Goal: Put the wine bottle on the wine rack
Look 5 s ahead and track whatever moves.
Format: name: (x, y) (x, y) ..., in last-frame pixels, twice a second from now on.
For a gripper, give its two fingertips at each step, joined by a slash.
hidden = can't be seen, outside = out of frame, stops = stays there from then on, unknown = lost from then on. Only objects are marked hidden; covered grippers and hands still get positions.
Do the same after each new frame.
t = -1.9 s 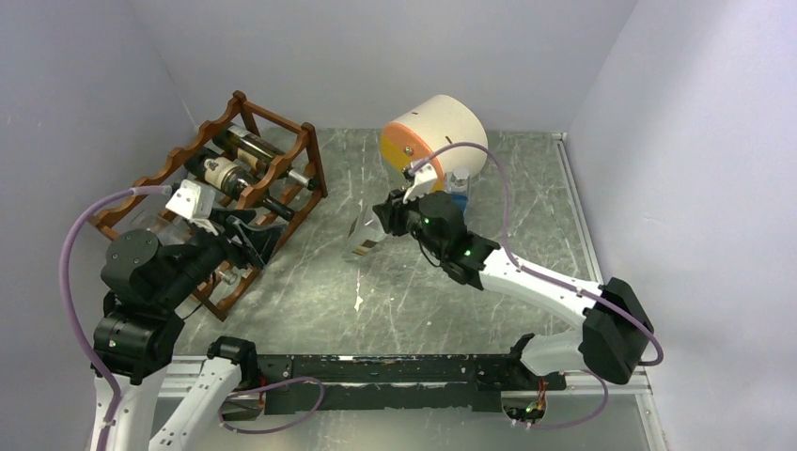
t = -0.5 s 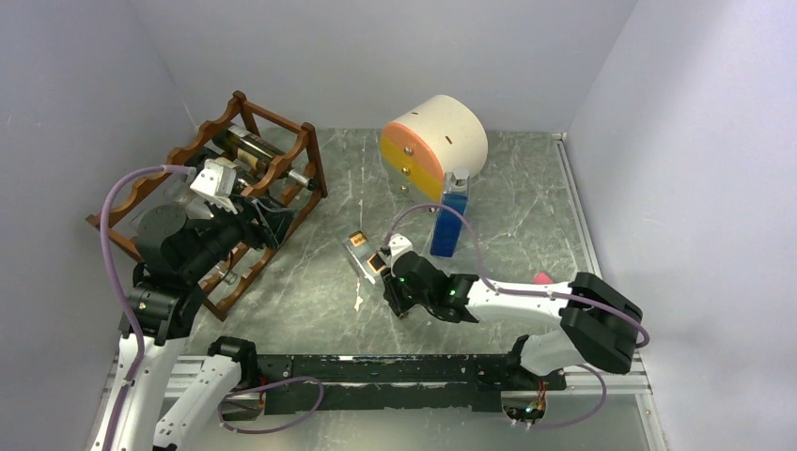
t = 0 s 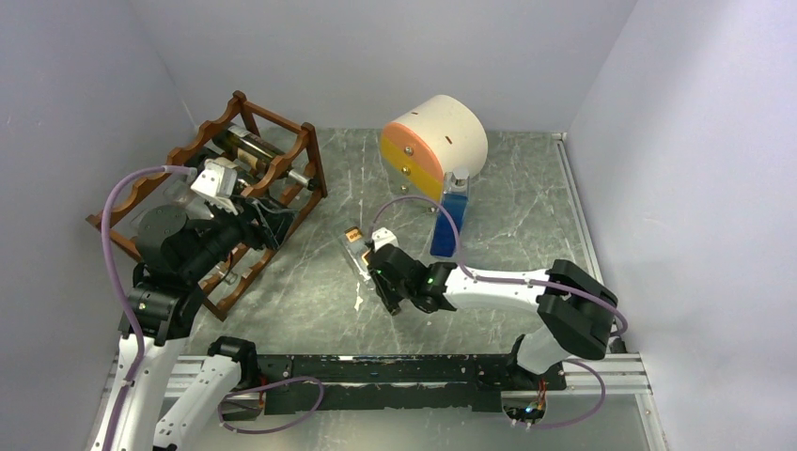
clear glass bottle with black and gold label: (364, 259) (360, 257) (359, 250) (357, 243) (352, 232) (328, 196) (305, 166) (281, 138) (262, 118) (252, 116) (249, 118)
robot's left gripper: (269, 200)/(296, 210) (269, 201)/(296, 211) (268, 201)/(296, 211) (271, 205)/(301, 211) (301, 224)/(322, 223) (262, 186)/(290, 187) (231, 160)/(265, 154) (215, 155)/(251, 143) (210, 164)/(246, 152) (201, 167)/(238, 156) (207, 169)/(243, 158)
robot's right gripper: (380, 290)/(387, 286) (384, 302)/(397, 294) (380, 293)/(385, 289) (380, 285)/(388, 279) (379, 274)/(388, 268) (362, 245)/(371, 238) (316, 197)/(326, 190) (303, 166)/(312, 159) (291, 153)/(299, 145) (286, 150)/(293, 142) (287, 149)/(293, 141)

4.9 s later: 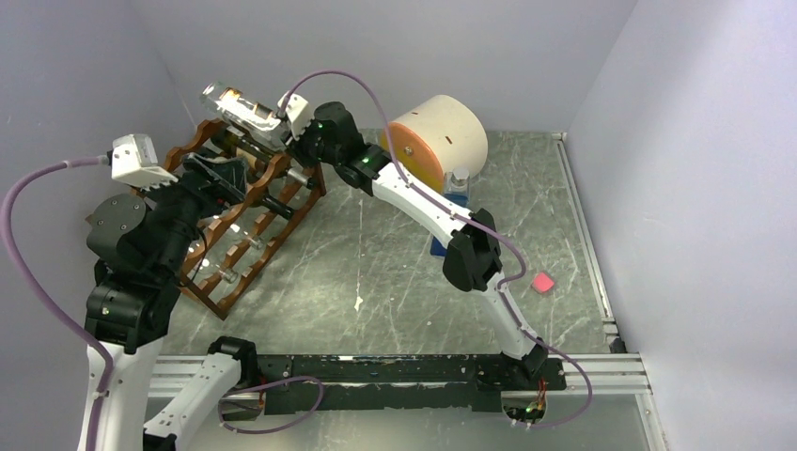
blue square bottle: (450, 217) (450, 217) (450, 217) (450, 217) (450, 217) (450, 217) (450, 217) (441, 220) (425, 226) (408, 225) (397, 219)
robot's left gripper: (206, 169)/(242, 158) (208, 169)/(244, 158) (208, 169)/(244, 159) (219, 172)/(256, 169) (253, 191)/(286, 204) (265, 196)/(295, 211) (269, 198)/(299, 209) (276, 201)/(303, 213) (311, 211)/(328, 223) (346, 208)/(361, 230) (373, 204)/(386, 234)
robot's right gripper: (286, 149)/(293, 141) (280, 145)/(289, 132) (269, 137)/(287, 118) (296, 118)/(319, 102) (398, 139)/(431, 128) (443, 167)/(483, 165) (443, 184)/(478, 187) (442, 190)/(469, 191) (426, 196)/(451, 195) (412, 194)/(436, 194) (403, 189)/(425, 189)

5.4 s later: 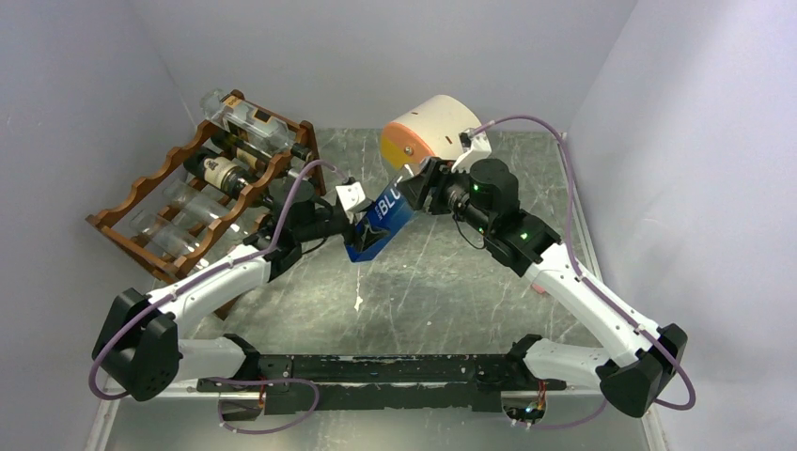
blue square bottle: (387, 213) (391, 200) (394, 191) (386, 189) (382, 185) (381, 180) (384, 182) (385, 179) (388, 167) (391, 156) (306, 158)
robot's left gripper: (379, 206)/(390, 231) (382, 191)/(391, 216) (375, 178)/(384, 206) (367, 171)/(375, 198) (371, 166)/(374, 191) (379, 166)/(378, 189) (381, 169)/(379, 192) (381, 160)/(380, 192) (369, 130)/(378, 172) (312, 100)/(351, 133) (221, 124)/(266, 140)
robot's right gripper: (399, 184)/(421, 184) (403, 179)/(424, 174) (409, 190)/(432, 181) (424, 187)/(454, 171) (404, 185)/(435, 164) (401, 212)/(427, 192) (397, 214)/(421, 196) (401, 210)/(421, 197) (419, 200)/(442, 191) (400, 187)/(423, 177) (325, 189)/(346, 173)

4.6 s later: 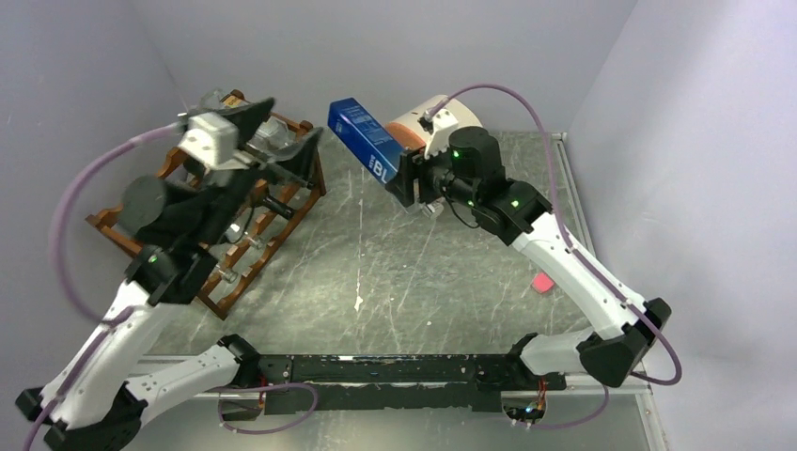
blue square bottle: (380, 152) (277, 161) (243, 152) (232, 149) (221, 145) (216, 145) (215, 144) (217, 145) (222, 148) (228, 151) (229, 152)
robot's left gripper: (275, 99)/(320, 125) (214, 142)/(259, 155) (171, 165)/(215, 174) (186, 179)/(228, 187) (200, 196)/(241, 203) (213, 208)/(253, 213) (220, 210)/(260, 214) (220, 209)/(259, 210) (205, 203)/(246, 206) (184, 202)/(227, 208) (171, 213)/(215, 218)
robot's right gripper: (388, 183)/(410, 173) (304, 197)/(325, 178) (267, 187)/(287, 167) (257, 183)/(273, 162) (253, 178)/(268, 157) (250, 177)/(265, 155) (248, 176)/(263, 154) (243, 171)/(260, 147) (241, 167)/(261, 141) (261, 150)/(289, 126) (369, 196)/(409, 184)

